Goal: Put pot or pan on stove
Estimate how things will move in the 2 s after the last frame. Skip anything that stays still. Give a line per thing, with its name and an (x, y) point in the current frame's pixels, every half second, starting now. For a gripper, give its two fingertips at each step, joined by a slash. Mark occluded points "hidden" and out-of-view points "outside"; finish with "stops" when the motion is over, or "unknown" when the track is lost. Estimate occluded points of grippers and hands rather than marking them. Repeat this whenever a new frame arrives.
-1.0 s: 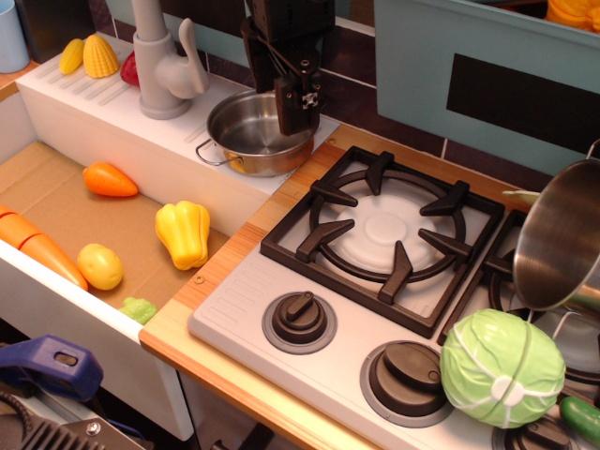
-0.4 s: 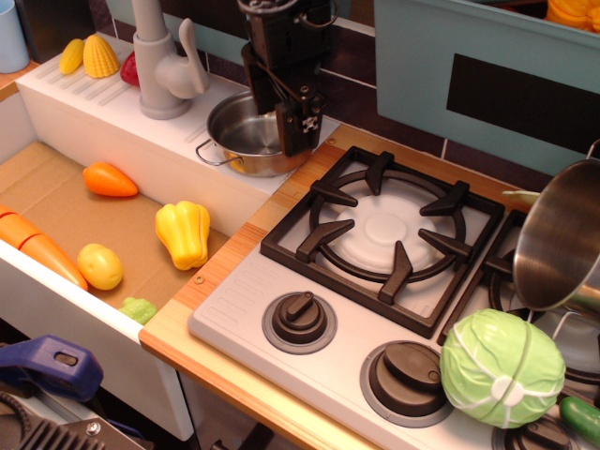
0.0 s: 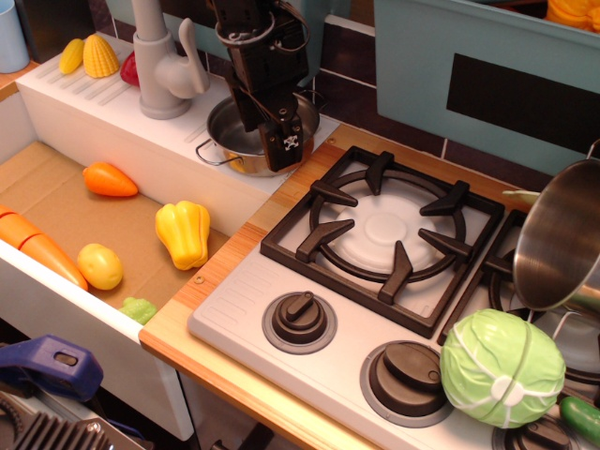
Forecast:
small steel pot: (262, 132) (262, 132) (259, 129) (291, 135) (323, 142)
black robot gripper: (282, 169)/(252, 129) (281, 188)/(251, 148) (270, 185)/(260, 167) (317, 185)/(307, 170) (364, 185)/(355, 173)

